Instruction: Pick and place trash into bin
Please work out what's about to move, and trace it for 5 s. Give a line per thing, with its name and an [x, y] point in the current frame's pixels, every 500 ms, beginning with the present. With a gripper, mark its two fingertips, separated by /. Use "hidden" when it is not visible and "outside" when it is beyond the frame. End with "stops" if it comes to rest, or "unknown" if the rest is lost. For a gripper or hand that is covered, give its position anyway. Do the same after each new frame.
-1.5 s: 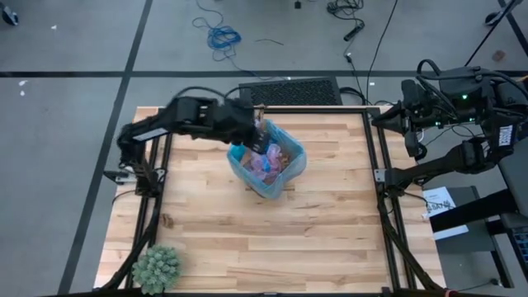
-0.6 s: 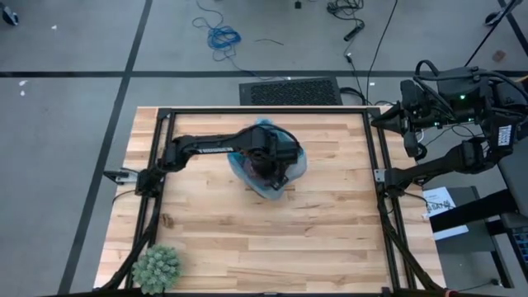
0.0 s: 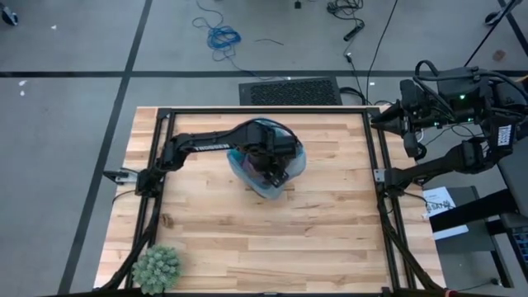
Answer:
robot's left gripper: [263, 167]/[270, 175] [262, 157]/[271, 164] [251, 160]/[257, 165] [252, 193]/[252, 193] [256, 173]/[256, 173] [218, 163]/[218, 163] [192, 192]/[192, 192] [182, 215]/[182, 215] [170, 219]/[172, 222] [162, 216]/[167, 223] [169, 223]/[172, 227]
robot's right gripper: [371, 125]/[371, 122] [371, 127]/[371, 120] [371, 127]/[371, 120] [371, 127]/[371, 120] [372, 128]/[372, 121] [371, 128]/[371, 121] [359, 127]/[359, 120] [350, 128]/[350, 122] stops

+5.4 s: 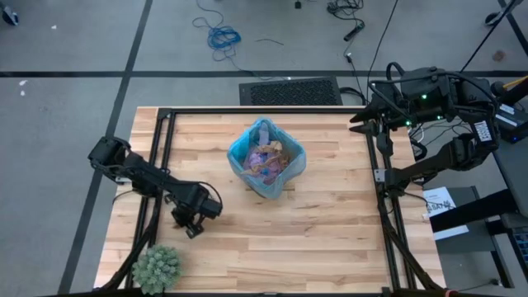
robot's left gripper: [178, 226]/[178, 226] [208, 213]/[208, 213] [245, 162]/[245, 162] [258, 156]/[258, 156] [262, 165]/[262, 165] [273, 155]/[273, 155] [278, 163]/[278, 163] [273, 172]/[273, 172] [277, 175]/[277, 175] [274, 152]/[274, 152] [271, 157]/[271, 157]

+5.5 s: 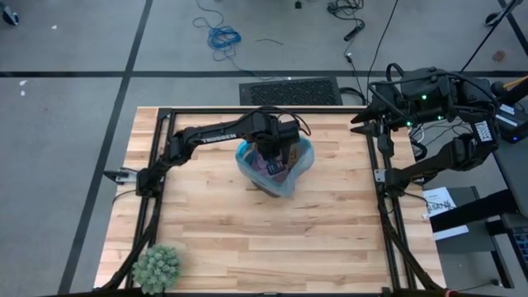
robot's left gripper: [272, 158]/[272, 158] [277, 160]/[277, 160] [278, 164]/[278, 164] [277, 163]/[280, 169] [278, 173]/[283, 181] [281, 162]/[283, 165] [265, 148]/[265, 148] [268, 155]/[268, 155] [274, 159]/[274, 159] [282, 152]/[282, 152] [281, 144]/[281, 144]

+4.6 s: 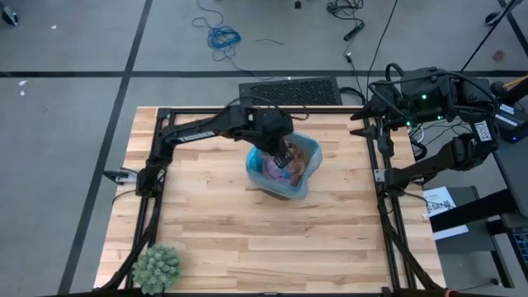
robot's left gripper: [281, 149]/[281, 149] [283, 145]/[283, 145] [275, 153]/[275, 153] [282, 160]/[282, 160] [289, 163]/[289, 163] [300, 145]/[300, 145] [308, 143]/[308, 143] [322, 146]/[322, 146] [298, 145]/[298, 145] [248, 144]/[248, 144] [214, 146]/[214, 146]
robot's right gripper: [350, 131]/[351, 120] [350, 131]/[350, 119] [353, 129]/[354, 121] [354, 128]/[354, 121] [354, 128]/[354, 121] [356, 127]/[356, 121] [388, 130]/[388, 130] [385, 144]/[385, 144] [387, 142]/[387, 142] [392, 139]/[392, 139] [386, 145]/[386, 145]

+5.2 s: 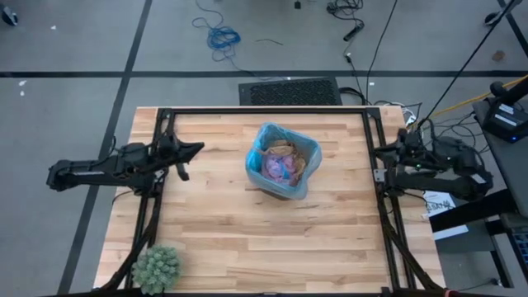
robot's right gripper: [371, 150]/[371, 150] [340, 153]/[340, 153] [332, 158]/[332, 158] [331, 158]/[331, 158] stops

